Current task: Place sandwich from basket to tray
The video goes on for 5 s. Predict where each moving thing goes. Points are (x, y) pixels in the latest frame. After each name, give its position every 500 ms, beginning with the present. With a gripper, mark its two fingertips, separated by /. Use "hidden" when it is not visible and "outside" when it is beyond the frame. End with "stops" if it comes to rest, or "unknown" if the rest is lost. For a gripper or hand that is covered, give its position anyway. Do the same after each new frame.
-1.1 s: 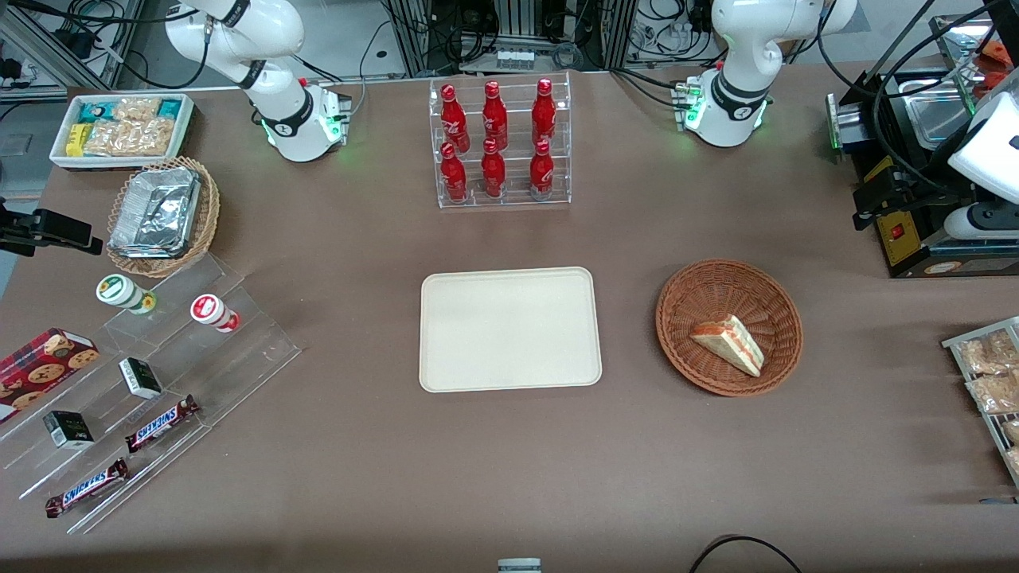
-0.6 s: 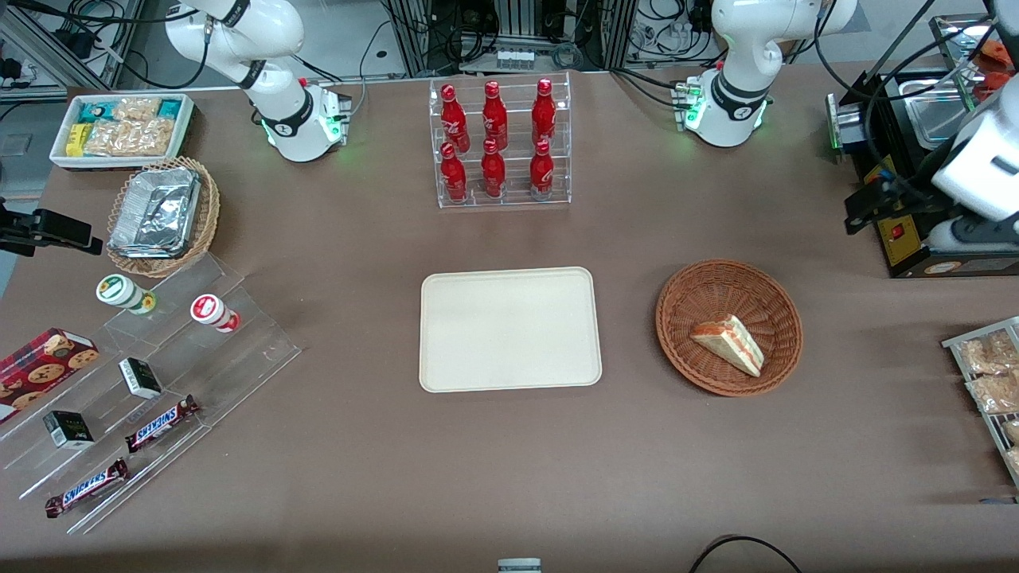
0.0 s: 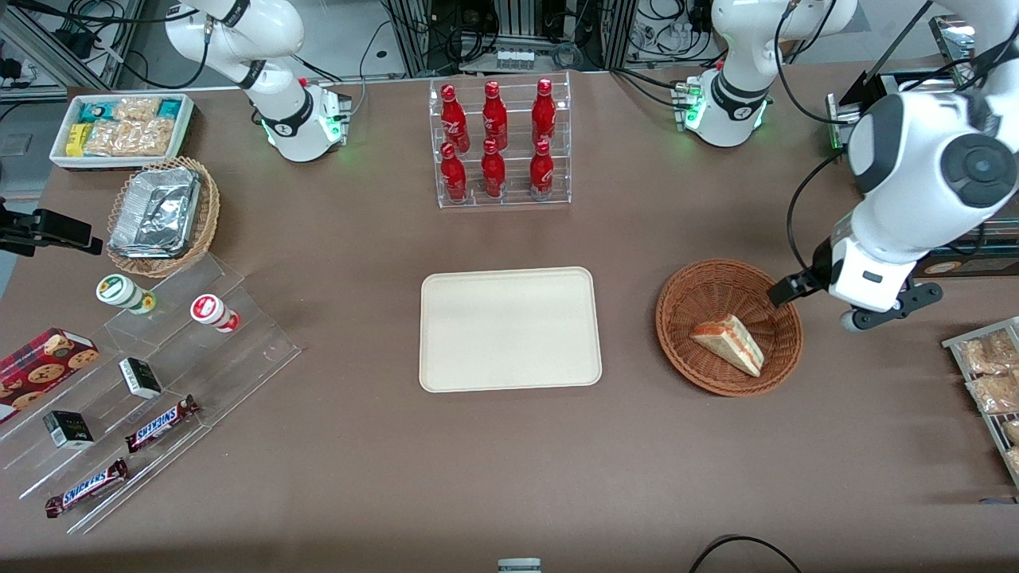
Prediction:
triangular sandwich: (729, 344) (729, 344) (729, 344) (730, 344) (731, 345) (734, 348) (716, 328) (630, 323) (521, 324) (503, 325) (506, 320)
gripper: (777, 302)/(824, 282) (763, 329)/(785, 292) (732, 340)/(750, 305) (726, 344)/(744, 309) (719, 349)/(736, 317) (724, 343)/(732, 330) (730, 309)/(736, 303) (589, 290)/(596, 286) (499, 295)/(506, 294) (501, 300)/(507, 300) (492, 301)/(515, 301)

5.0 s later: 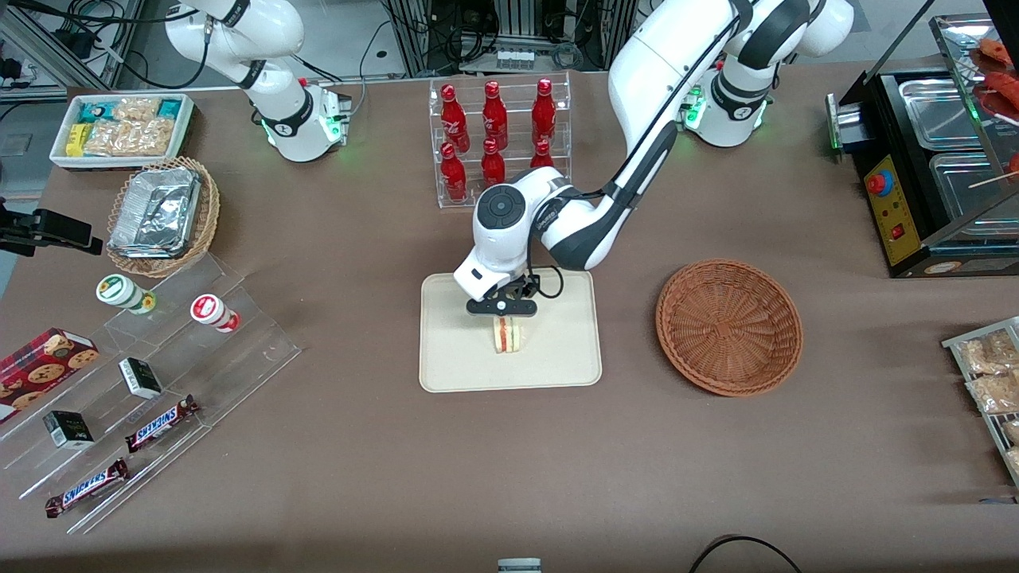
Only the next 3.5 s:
gripper: (493, 301)/(515, 301) (479, 298)/(525, 298) (552, 310)/(602, 296) (685, 282)/(741, 262) (785, 239)/(848, 228) (838, 213)/(906, 209) (842, 234)/(912, 232) (855, 221)/(925, 218)

